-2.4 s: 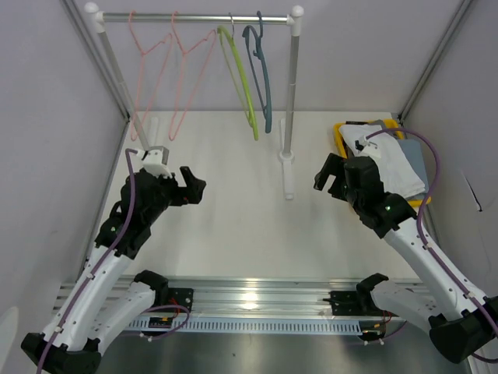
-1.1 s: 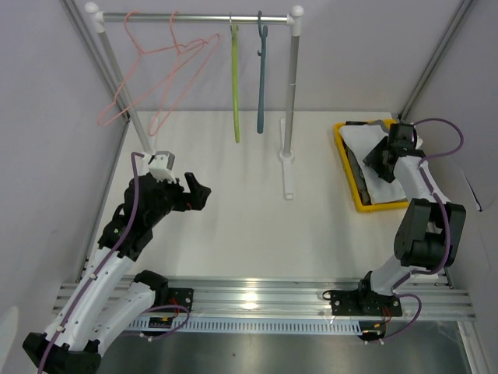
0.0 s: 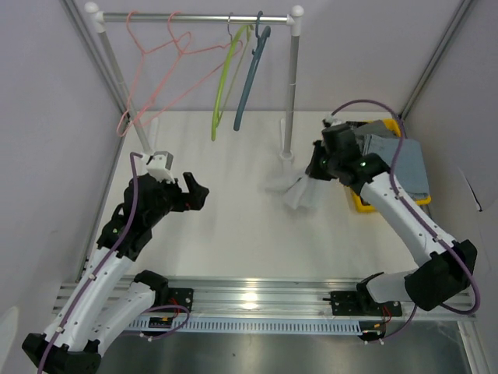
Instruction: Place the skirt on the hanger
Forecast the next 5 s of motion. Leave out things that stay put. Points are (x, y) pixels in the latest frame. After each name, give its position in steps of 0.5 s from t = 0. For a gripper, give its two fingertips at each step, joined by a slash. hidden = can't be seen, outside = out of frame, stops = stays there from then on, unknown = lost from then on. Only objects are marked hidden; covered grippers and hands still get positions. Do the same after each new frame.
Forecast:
white skirt: (298, 187) (283, 215) (286, 218) (287, 218) (287, 217) (284, 213) (286, 211) (271, 212) (255, 217) (257, 221) (259, 222)
robot's left gripper: (182, 189)/(207, 189) (193, 195)/(217, 192) (217, 202)/(239, 198) (221, 201)/(243, 197) (225, 203)/(246, 199) (236, 195)/(258, 191) (259, 199)/(270, 197) (241, 183)/(241, 183) (222, 213)/(222, 213) (215, 223)/(215, 223) (207, 223)/(226, 219)
robot's right gripper: (309, 171)/(310, 171) (277, 229)/(301, 228) (302, 234)/(314, 240) (308, 234)/(322, 245) (305, 238)/(315, 246) (300, 232)/(313, 241) (302, 224)/(316, 233) (304, 209)/(317, 217) (289, 224)/(303, 231) (308, 215)/(308, 215) (301, 200)/(301, 200)

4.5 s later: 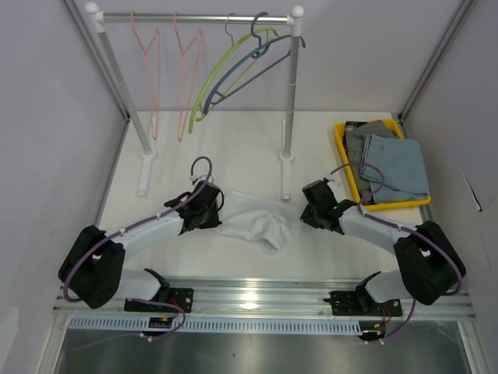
white skirt: (257, 221) (259, 222) (260, 222) (260, 222) (260, 222) (260, 204) (259, 203) (262, 213) (266, 222) (267, 237) (267, 236)
pink wire hanger: (152, 75) (152, 75) (152, 75) (153, 75) (154, 74) (154, 73) (157, 71) (160, 68) (160, 70) (158, 75) (158, 75)
robot's left gripper: (216, 222)/(216, 222) (207, 225)/(225, 222) (223, 195)/(230, 194) (225, 202)/(232, 201) (229, 202)/(229, 202) (216, 182)/(216, 182) (193, 185)/(193, 185) (219, 177)/(219, 177) (221, 194)/(221, 194) (211, 225)/(222, 223) (210, 191)/(220, 192)
robot's right gripper: (304, 218)/(304, 218) (302, 198)/(302, 198) (300, 204)/(300, 204) (300, 205)/(300, 205) (301, 204)/(301, 204) (309, 185)/(309, 185) (315, 169)/(315, 169) (311, 167)/(311, 167) (309, 188)/(309, 188) (300, 226)/(320, 232) (297, 205)/(318, 211)

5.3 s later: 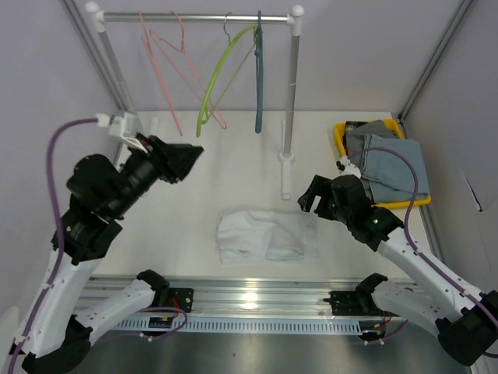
pink wire hanger: (159, 75) (159, 72) (159, 72) (159, 74) (159, 74) (160, 64) (152, 103) (170, 176) (222, 223) (255, 241) (262, 252)
robot's left gripper: (193, 145)/(203, 146) (155, 56)/(173, 49) (154, 69)/(171, 62) (156, 70)/(164, 67) (159, 67)/(159, 67) (154, 51)/(154, 51) (147, 85)/(147, 85) (165, 168)/(165, 168) (216, 217)/(216, 217) (255, 239)/(255, 239) (262, 250)/(262, 250)
robot's right gripper: (300, 200)/(322, 206) (300, 198)/(322, 204) (301, 198)/(323, 203) (298, 197)/(320, 202) (298, 197)/(319, 202) (298, 199)/(319, 203) (298, 201)/(318, 205) (297, 203)/(317, 206) (298, 204)/(318, 207) (296, 212)/(316, 213) (298, 226)/(317, 227)

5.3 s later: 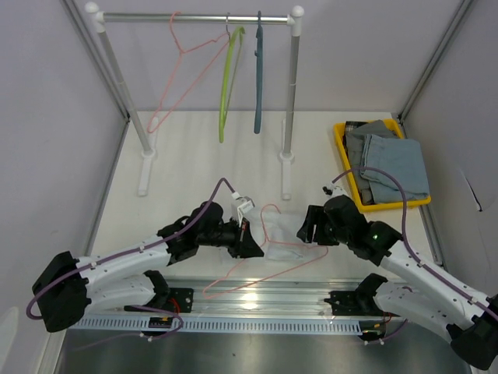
white skirt: (267, 236) (267, 236) (267, 236) (267, 236) (268, 236) (277, 238) (287, 241) (288, 237) (285, 223) (285, 213) (286, 206)
pink wire hanger: (265, 257) (266, 257) (265, 251) (265, 249) (265, 241) (267, 235) (268, 232) (264, 222) (259, 205) (255, 196) (250, 192)
robot's left gripper: (263, 253)/(263, 253) (265, 254)/(265, 254) (263, 247)/(263, 247) (263, 246)/(263, 246) (266, 236)/(266, 236) (266, 232)/(266, 232) (265, 227)/(265, 227) (258, 216)/(258, 216) (252, 193)/(252, 193) (248, 190)/(248, 190) (243, 185)/(243, 185)
robot's right gripper: (298, 234)/(314, 235) (296, 248)/(310, 248) (296, 252)/(309, 253) (301, 249)/(304, 249) (298, 230)/(299, 230) (309, 226)/(311, 226) (324, 219)/(325, 219) (331, 218)/(332, 219) (333, 220)/(334, 220) (340, 217)/(341, 217) (338, 217)/(341, 219)

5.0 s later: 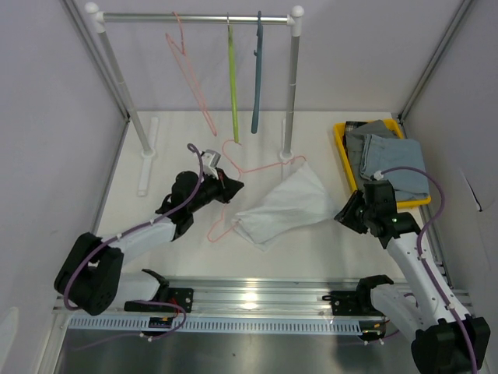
white skirt: (286, 205) (260, 211) (245, 222) (244, 224) (244, 226) (245, 227) (246, 229) (235, 222) (210, 214) (185, 203) (167, 158)
pink wire hanger: (249, 192) (231, 199) (219, 211) (217, 213) (217, 213) (218, 213) (219, 213) (214, 206) (192, 203) (166, 188) (149, 139)
robot's left gripper: (243, 184)/(243, 184) (232, 191)/(232, 191) (216, 202)/(216, 202) (216, 204)/(216, 204) (216, 205)/(216, 205) (216, 204)/(216, 204) (216, 205)/(216, 205) (213, 199)/(213, 199) (192, 193)/(192, 193) (164, 183)/(164, 183) (150, 129)/(150, 129)
robot's right gripper: (336, 217)/(343, 221) (329, 211)/(347, 222) (294, 218)/(309, 219) (226, 257)/(240, 245) (211, 252)/(221, 244) (219, 247)/(219, 247) (229, 255)/(229, 255) (227, 271)/(246, 255) (264, 215)/(287, 207) (281, 198)/(304, 192) (284, 196)/(307, 189)

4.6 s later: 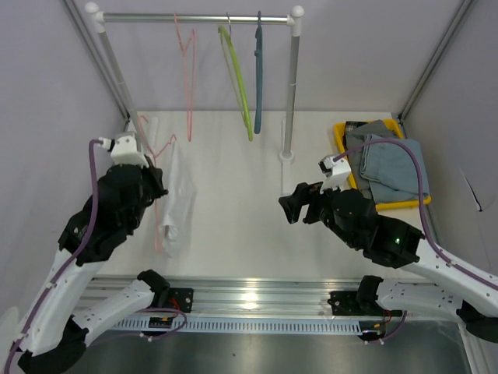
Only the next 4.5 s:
white skirt: (177, 199) (162, 141) (160, 92) (161, 94) (157, 98) (156, 105) (154, 101) stops
pink wire hanger: (159, 182) (145, 121) (142, 69) (144, 69) (141, 73) (143, 75) (147, 74) stops
robot's left gripper: (160, 170)/(160, 170) (144, 110)/(144, 110) (139, 58)/(139, 58) (141, 51)/(141, 51) (131, 67)/(150, 63) (110, 64)/(138, 57) (175, 95)/(199, 98) (223, 168)/(240, 177) (228, 189)/(244, 198) (233, 194)/(248, 202)
robot's right gripper: (281, 198)/(304, 191) (286, 193)/(309, 186) (290, 183)/(313, 176) (292, 179)/(315, 172) (294, 181)/(316, 175) (295, 173)/(319, 169) (365, 154)/(382, 168) (378, 125)/(395, 138) (371, 138)/(386, 148) (384, 142)/(385, 143)

